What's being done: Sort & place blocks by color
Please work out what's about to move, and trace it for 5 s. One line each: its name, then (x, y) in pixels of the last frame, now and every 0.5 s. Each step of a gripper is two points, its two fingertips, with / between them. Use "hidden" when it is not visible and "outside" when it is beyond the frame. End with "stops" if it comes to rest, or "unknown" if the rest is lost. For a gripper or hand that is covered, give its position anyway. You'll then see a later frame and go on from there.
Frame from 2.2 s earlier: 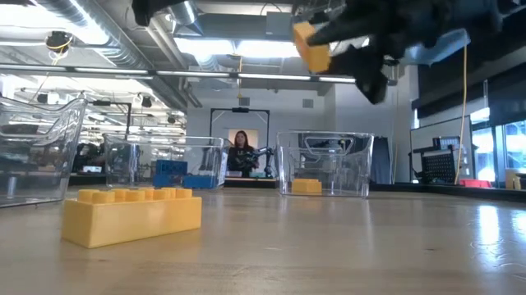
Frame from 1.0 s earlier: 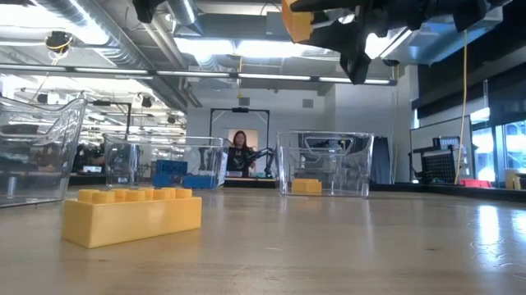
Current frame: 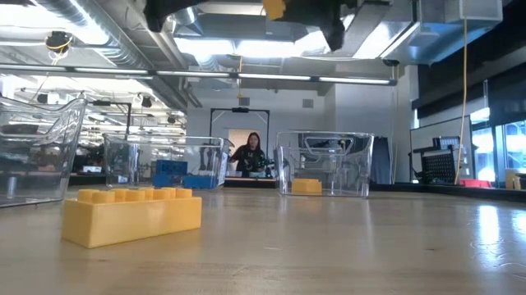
yellow toy brick: (275, 4) (251, 1) (247, 1) (247, 1) hidden hidden hidden hidden hidden (326, 7) (338, 31)
robot's right gripper: (262, 1)/(266, 19) outside/(243, 2) outside/(242, 4) outside/(242, 5) outside/(251, 13) outside/(251, 10) outside/(251, 9) outside/(250, 3) outside/(256, 2) (326, 5)/(326, 21) outside/(331, 9)

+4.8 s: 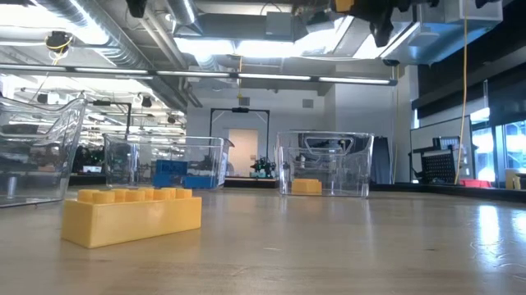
yellow toy brick: (344, 3) (330, 73) (319, 133) (317, 155) (315, 177) (315, 186) stops
robot's left gripper: outside outside outside outside outside outside outside outside outside (201, 8)/outside (162, 51)/(208, 4)
robot's right gripper: outside/(332, 7) (317, 46)/(323, 56) (313, 146)/(320, 149) (316, 177)/(324, 178) (313, 176)/(329, 178) (303, 88)/(313, 101) outside outside outside outside outside

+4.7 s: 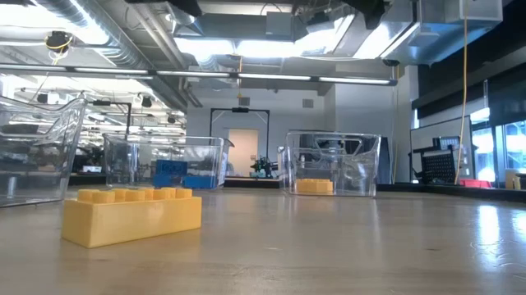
long yellow toy brick: (131, 216) (131, 216) (131, 216) (131, 216) (152, 179) (194, 77) (231, 14) (231, 6) (249, 3) (269, 2) (270, 2)
robot's left gripper: (196, 14)/outside (134, 113)/(188, 86) (143, 176)/(188, 177) (144, 215)/(191, 221) (153, 224)/(174, 228) (215, 57)/(224, 53) (238, 7)/outside (237, 2)/outside outside outside outside
robot's right gripper: outside outside outside outside outside outside/(325, 8) outside/(307, 21) (302, 2)/(308, 28) outside/(281, 29) outside/(271, 23) outside/(268, 7)

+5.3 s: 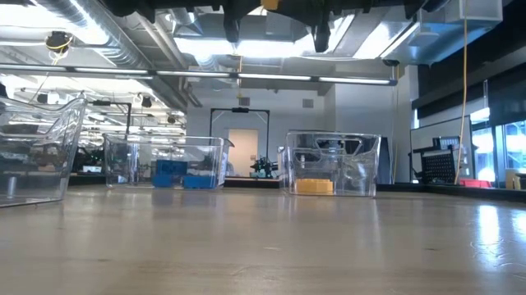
long yellow toy brick: (270, 2) (300, 15) (313, 15) (317, 79) (321, 138) (323, 170) (323, 178) (324, 184) stops
robot's left gripper: outside (239, 15)/outside (201, 1)/outside outside outside outside outside outside outside outside outside
robot's right gripper: outside/(269, 5) (297, 19)/(298, 32) (309, 22)/(312, 34) (309, 37)/(313, 47) (321, 151)/(329, 155) (322, 167)/(330, 171) (315, 155)/(334, 165) (302, 42)/(313, 65) outside/(312, 18) outside outside/(365, 18)

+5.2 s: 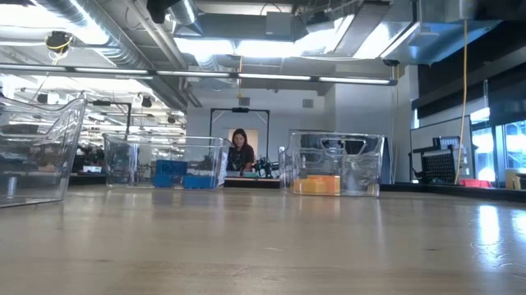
green toy brick: hidden hidden hidden hidden hidden (382, 97) (242, 13) (237, 6) (236, 4) (236, 3) (206, 4)
robot's left gripper: outside outside outside outside outside outside outside outside (251, 3)/outside outside outside
robot's right gripper: outside/(494, 28) outside outside outside outside (305, 88)/(311, 108) outside/(238, 11) outside/(237, 10) outside/(236, 6) outside/(237, 7) outside/(263, 22)

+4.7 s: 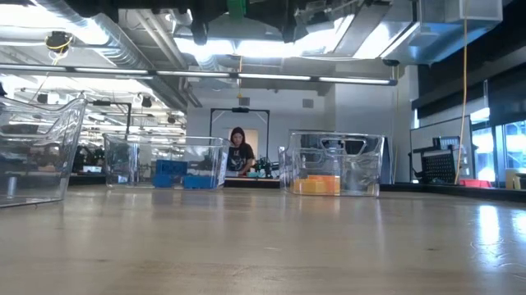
green toy brick: (237, 3) (186, 5) hidden (165, 3) (120, 6) hidden hidden hidden hidden hidden hidden
robot's left gripper: outside outside outside outside outside outside outside outside outside (16, 6)/outside outside
robot's right gripper: outside/(239, 12) (285, 17)/(289, 46) (314, 1)/(317, 36) outside/(320, 8) outside/(320, 10) outside/(319, 12) outside/(320, 17) outside/(320, 18) stops

